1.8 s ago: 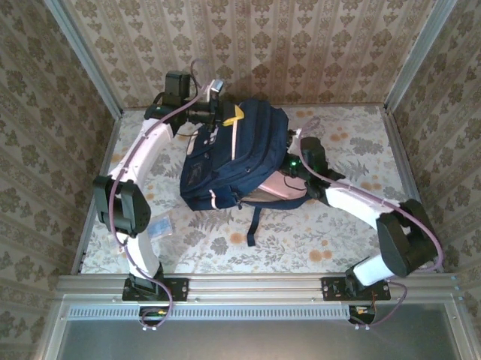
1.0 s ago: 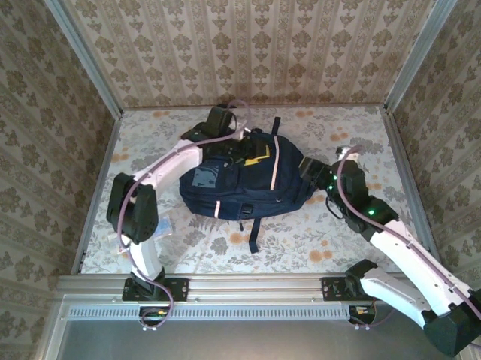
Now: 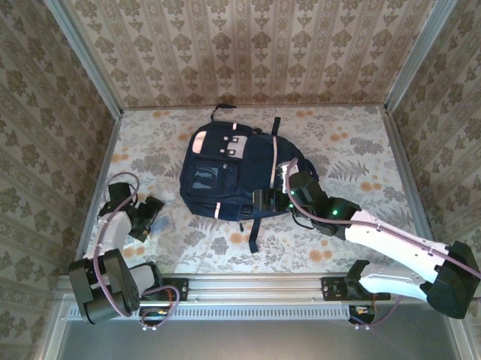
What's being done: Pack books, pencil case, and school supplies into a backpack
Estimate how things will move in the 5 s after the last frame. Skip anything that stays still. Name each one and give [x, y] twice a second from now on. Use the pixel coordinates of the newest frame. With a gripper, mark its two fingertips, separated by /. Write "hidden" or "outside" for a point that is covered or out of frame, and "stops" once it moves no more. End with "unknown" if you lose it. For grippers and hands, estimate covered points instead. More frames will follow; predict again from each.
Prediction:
clear plastic stationery pouch: [141, 231] [166, 231] [188, 232] [205, 239] [199, 236] [199, 237] [206, 235] [209, 234] stops
robot's left gripper: [133, 238]/[149, 217] [153, 232]/[170, 215] [182, 232]/[200, 221] [177, 229]/[197, 220] [156, 231]/[175, 217] [157, 233]/[174, 217] [160, 230]/[177, 216] [161, 230]/[178, 215] [162, 230]/[179, 214] [163, 231]/[179, 215] [164, 233]/[180, 217]
robot's right gripper: [258, 193]/[280, 187] [246, 199]/[268, 192] [238, 200]/[259, 195] [229, 217]/[247, 213] [220, 253]/[235, 248] [223, 249]/[239, 247] [221, 234]/[235, 239] [228, 233]/[244, 236] [226, 231]/[242, 236] [227, 230]/[235, 233] [234, 231]/[246, 233]

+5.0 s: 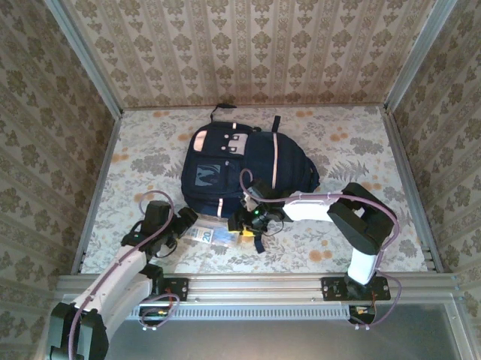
clear plastic stationery pouch: [210, 232] [213, 233] [211, 230] [219, 206] [236, 178] [243, 179] [249, 178] [248, 180] [246, 180] [242, 181] [235, 183]
robot's left gripper: [164, 233]/[180, 217] [166, 234]/[182, 218] [167, 234]/[182, 218] [159, 233]/[177, 216] [174, 189]/[190, 177] [196, 164]/[204, 154] [199, 165]/[206, 155] [204, 168]/[213, 157] [209, 158]/[212, 153] [207, 157]/[208, 155] [200, 162]/[200, 160]
robot's right gripper: [231, 230]/[242, 232] [234, 231]/[247, 233] [226, 224]/[233, 227] [230, 215]/[231, 215] [259, 179]/[259, 179] [265, 185]/[266, 185] [272, 186]/[272, 186] [272, 185]/[272, 185] [269, 189]/[270, 189] [270, 186]/[272, 190] [264, 188]/[267, 192]

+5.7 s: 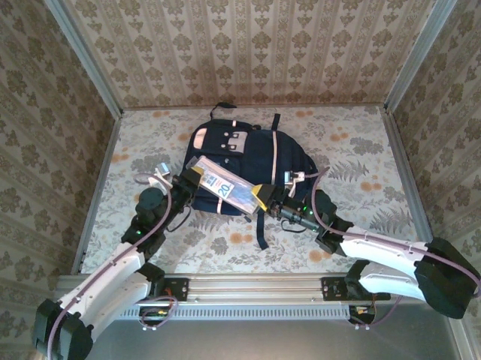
navy blue backpack: [245, 167] [245, 167] [245, 167] [245, 167] [245, 167] [245, 165] [244, 162] [242, 161] [240, 160] [235, 160] [235, 161]
clear plastic stationery pouch: [225, 186] [263, 171] [310, 163] [342, 174] [343, 175] [336, 177] [310, 177] [288, 175] hidden hidden hidden
robot's left gripper: [185, 167]/[186, 166] [184, 175]/[188, 165] [224, 155]/[238, 150] [260, 153]/[272, 152] [272, 158]/[275, 157] [261, 143]/[261, 143] [242, 132]/[242, 132] [238, 130]/[238, 130] [235, 125]/[235, 124] [223, 122]/[223, 121] [227, 126]/[227, 126]
robot's right gripper: [253, 189]/[254, 193] [257, 183]/[257, 184] [331, 169]/[332, 169] [357, 184]/[358, 185] [356, 185]/[358, 186] [351, 186]/[352, 186] [313, 178]/[314, 178] [284, 165]/[284, 165] [232, 151]/[240, 155] [240, 149]/[253, 157] [292, 152]/[310, 162]

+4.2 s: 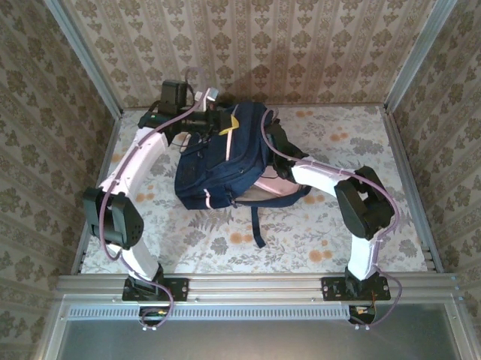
navy blue backpack: [236, 159] [235, 160] [235, 163] [236, 171] [239, 170] [240, 169] stops
robot's left gripper: [230, 124]/[230, 123] [222, 122]/[222, 122] [237, 134]/[237, 134] [258, 153]/[259, 153] [264, 152]/[264, 152] [260, 149]/[269, 145] [221, 137]/[230, 130] [213, 144]/[221, 136] [209, 147]/[217, 139] [200, 184]/[214, 173] [186, 214]/[200, 199]
robot's right gripper: [229, 149]/[240, 155] [257, 143]/[269, 152] [310, 162]/[329, 172] [303, 174]/[317, 183] [306, 184]/[318, 189] [254, 230]/[263, 222] [235, 219]/[244, 214] [233, 217]/[243, 214] [237, 214]/[238, 214] [243, 212]/[244, 211] [244, 211]/[245, 211]

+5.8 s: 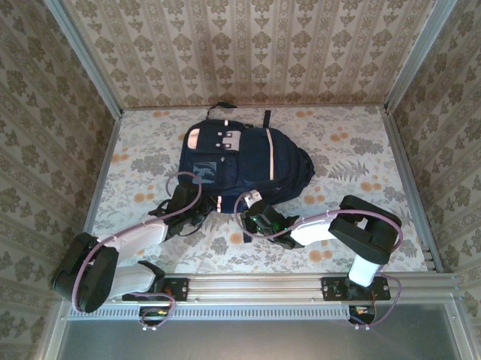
navy blue backpack: [243, 166] [243, 166] [241, 166] [239, 166] [254, 163] [265, 161] [265, 161] [264, 162] [258, 164] [252, 166] [249, 165]
robot's left gripper: [196, 203]/[199, 200] [196, 203]/[199, 200] [193, 200]/[194, 199] [187, 199]/[188, 197] [184, 194]/[188, 191] [191, 183]/[204, 170] [217, 196]/[226, 186] [220, 189]/[222, 187] [209, 190]/[210, 189] [199, 190]/[201, 189] [178, 179]/[190, 167]
robot's right gripper: [245, 214]/[246, 214] [245, 215]/[246, 214] [256, 214]/[256, 214] [279, 204]/[279, 204] [287, 205]/[287, 205] [266, 218]/[266, 218] [254, 221]/[255, 221] [257, 220]/[257, 220] [266, 220]/[266, 220] [285, 216]/[285, 216] [237, 216]/[238, 216]

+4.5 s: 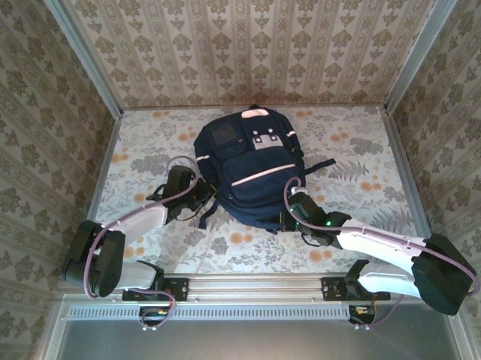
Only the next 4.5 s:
robot's left gripper: [200, 190]/[201, 189] [179, 178]/[191, 166] [189, 205]/[200, 192] [197, 198]/[200, 194] [194, 195]/[194, 194] [193, 197]/[194, 196] [193, 198]/[194, 197] [191, 197]/[192, 197] [188, 198]/[189, 198] [186, 199]/[189, 197]
robot's right gripper: [286, 216]/[286, 216] [239, 216]/[239, 216] [234, 217]/[234, 217] [236, 217]/[236, 217] [244, 217]/[244, 217] [251, 213]/[252, 213] [248, 218]/[248, 218] [249, 218]/[250, 218] [256, 218]/[257, 217] [259, 213]/[261, 213]

